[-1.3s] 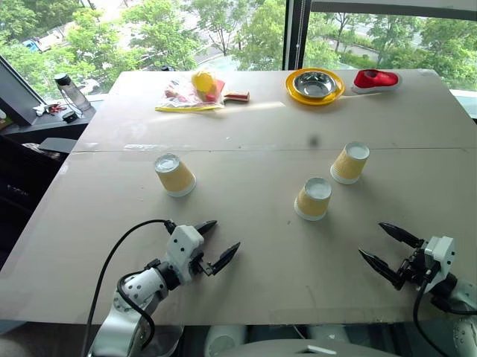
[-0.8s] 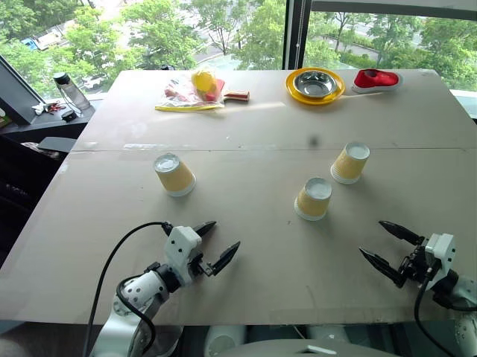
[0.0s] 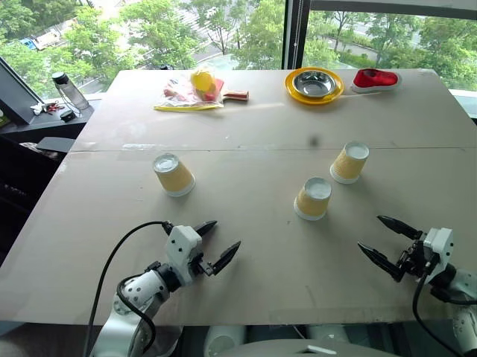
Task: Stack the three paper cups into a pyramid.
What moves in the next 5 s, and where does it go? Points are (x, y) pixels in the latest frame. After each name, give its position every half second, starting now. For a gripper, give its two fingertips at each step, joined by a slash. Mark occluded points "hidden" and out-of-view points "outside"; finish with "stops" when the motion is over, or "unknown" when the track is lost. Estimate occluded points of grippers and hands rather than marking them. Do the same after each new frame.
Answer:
yellow paper cup: (313, 199) (313, 199) (311, 198) (281, 183) (263, 174) stops
yellow paper cup: (350, 163) (350, 163) (350, 163) (344, 161) (341, 159) (341, 159) (341, 159) (335, 160) (310, 168) (296, 175) (294, 177)
yellow paper cup: (174, 176) (174, 176) (174, 176) (167, 176) stops
left gripper: (218, 221)/(241, 241) (221, 198)/(238, 228) (225, 193)/(238, 231) (208, 185)/(225, 217) (208, 172)/(227, 202) (235, 151)/(254, 182) (247, 144)/(266, 175) (248, 147)/(266, 177) (234, 161)/(253, 189) (224, 170)/(244, 197) (205, 169)/(229, 192)
right gripper: (357, 242)/(376, 216) (306, 204)/(325, 176) (298, 196)/(319, 178) (266, 185)/(287, 163) (259, 176)/(281, 148) (310, 158)/(338, 132) (332, 148)/(363, 134) (323, 150)/(348, 140) (299, 160)/(320, 148) (282, 168)/(303, 154) (289, 181)/(307, 160)

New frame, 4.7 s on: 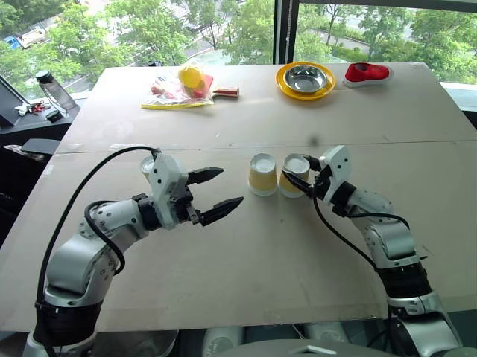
yellow paper cup: (162, 176) (166, 174) (171, 173) (173, 171) (174, 169) (175, 159) (242, 141) (302, 137) (297, 145) (292, 148) (291, 147)
left gripper: (224, 170)/(244, 197) (186, 169)/(214, 186) (138, 168)/(178, 172) (137, 163)/(174, 165) (149, 156)/(179, 158) (157, 141)/(183, 145) (234, 117)/(252, 129) (306, 108)/(315, 129) (302, 118)/(310, 139) (296, 119)/(306, 142) (294, 114)/(307, 144)
right gripper: (281, 170)/(302, 155) (298, 191)/(315, 166) (323, 214)/(334, 179) (327, 222)/(338, 183) (325, 224)/(337, 183) (324, 224)/(336, 181) (341, 216)/(358, 179) (355, 210)/(376, 176) (356, 206)/(378, 172) (356, 201)/(378, 166) (355, 200)/(377, 166)

